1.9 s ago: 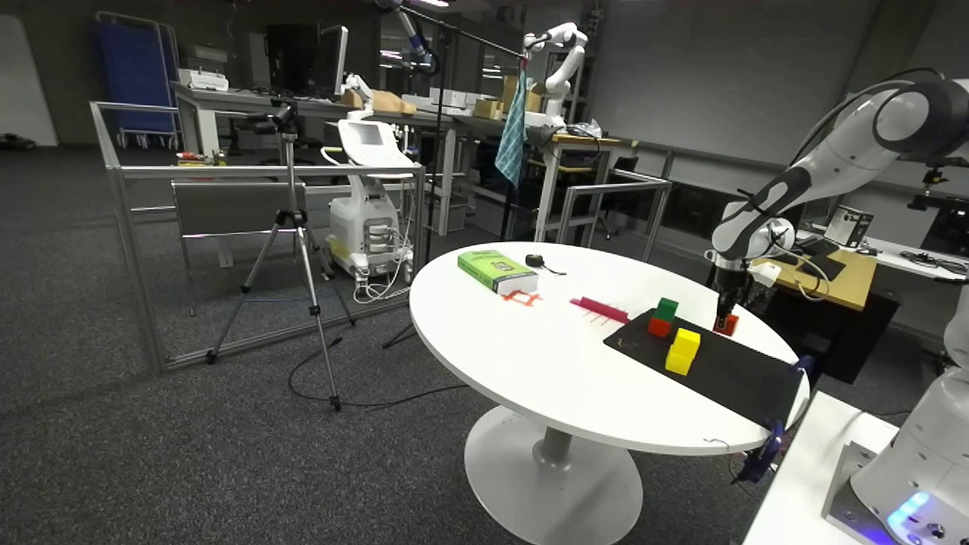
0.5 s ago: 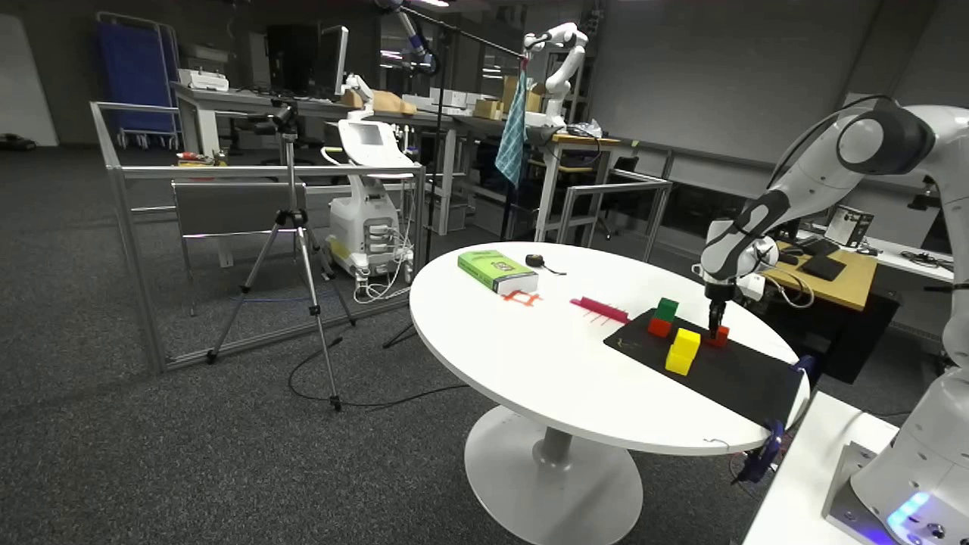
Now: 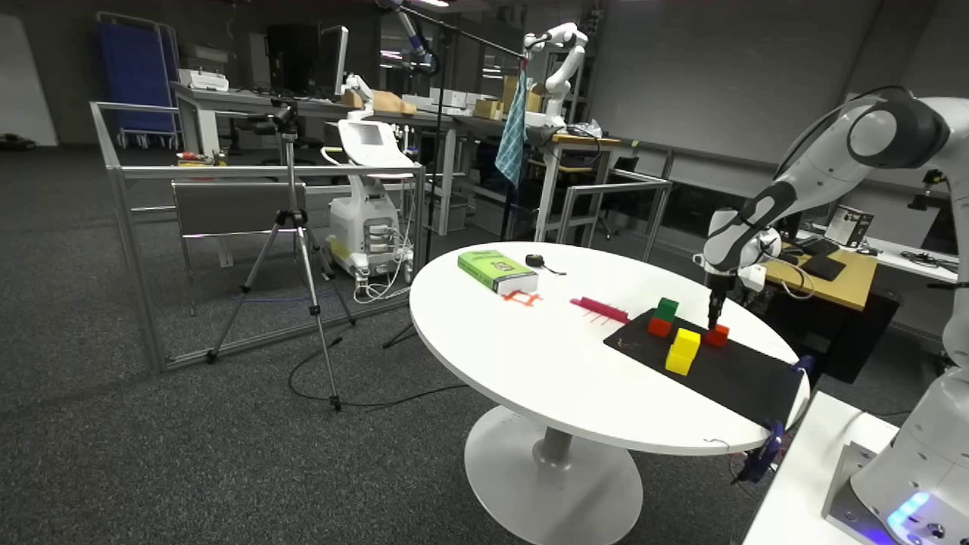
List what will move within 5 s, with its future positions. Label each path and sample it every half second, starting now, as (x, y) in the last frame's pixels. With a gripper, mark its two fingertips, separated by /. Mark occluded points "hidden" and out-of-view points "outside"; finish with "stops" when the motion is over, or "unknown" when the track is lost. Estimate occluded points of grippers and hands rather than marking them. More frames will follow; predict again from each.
green block: (666, 310) (666, 310) (666, 310) (666, 310) (666, 310) (666, 310) (666, 310) (666, 310) (681, 317) (704, 327) (727, 336)
gripper: (717, 315)/(713, 328) (707, 286)/(703, 299) (684, 283)/(682, 297) (682, 285)/(679, 300) (681, 291)/(677, 306) (678, 291)/(672, 305) (675, 294)/(668, 308) (673, 300)/(667, 313) (672, 305)/(668, 313) (699, 313)/(695, 321) (730, 329)/(728, 338)

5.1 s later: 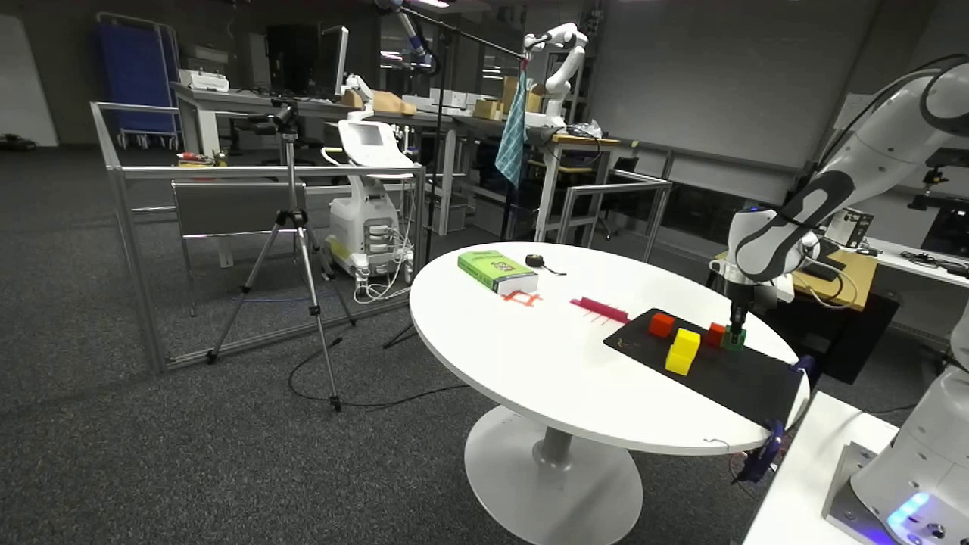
gripper: (735, 333)/(733, 342) (737, 342)/(736, 352) (738, 346)/(737, 356) (737, 347)/(735, 357) (734, 348)/(731, 359) (733, 340)/(729, 357) (719, 309)/(711, 324) (694, 283)/(684, 297) (684, 298)/(673, 311) (679, 304)/(668, 315) (677, 310)/(666, 321)

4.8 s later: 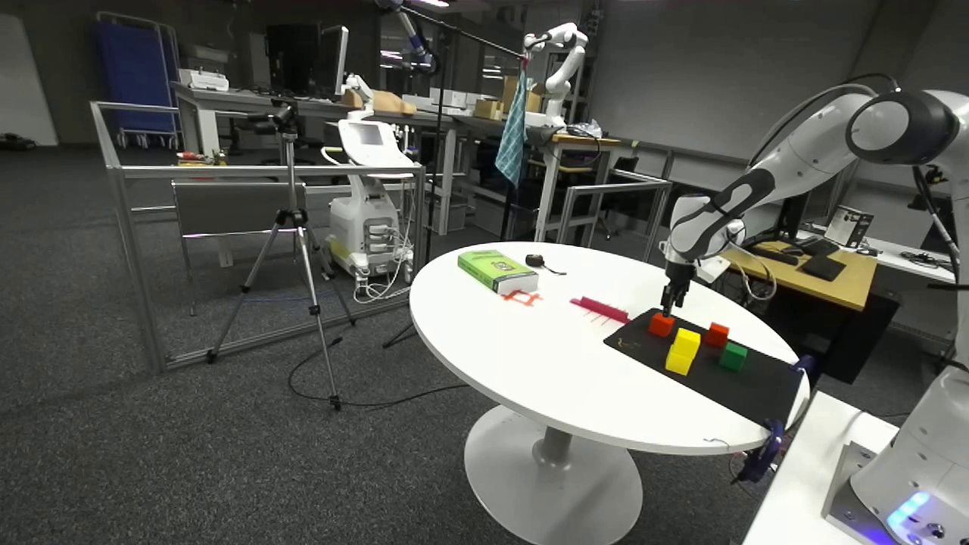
red block: (660, 325) (660, 325) (662, 323) (664, 321) (679, 311) (714, 292) (730, 307) (727, 311) (725, 312) (726, 316) (727, 320)
gripper: (678, 306)/(667, 317) (675, 314)/(664, 325) (670, 313)/(662, 325) (667, 318)/(663, 325) (682, 302)/(678, 309) (720, 284)/(719, 292) (733, 300)/(735, 307) (732, 307)/(731, 313) (729, 306)/(726, 313) (731, 311)/(729, 319) (732, 314)/(730, 323)

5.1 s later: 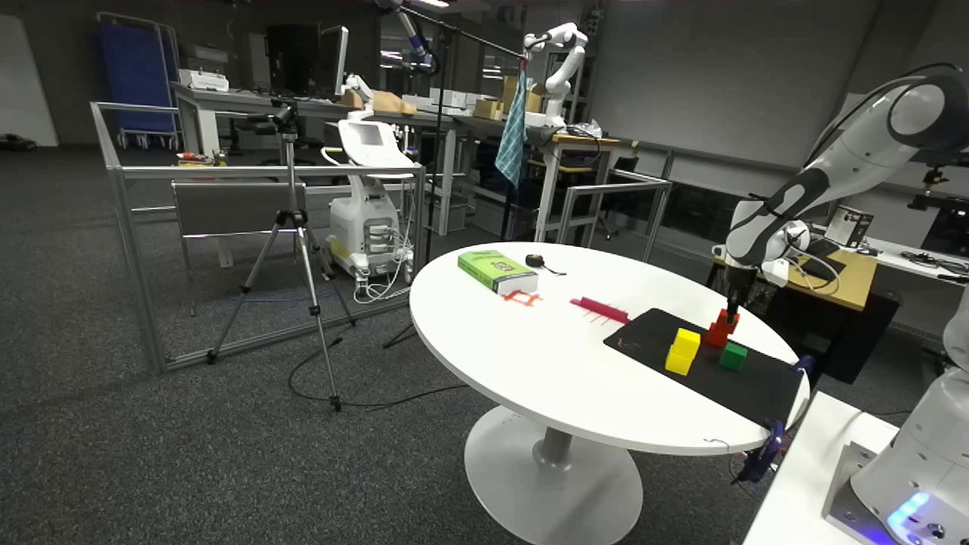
gripper: (732, 314)/(730, 323) (731, 314)/(729, 322) (727, 313)/(724, 321) (725, 311)/(722, 319) (725, 311)/(722, 319) (729, 313)/(726, 321) (730, 313)/(725, 325) (734, 301)/(728, 314) (766, 264)/(757, 276) (787, 267)/(781, 280) (797, 273)/(793, 287)

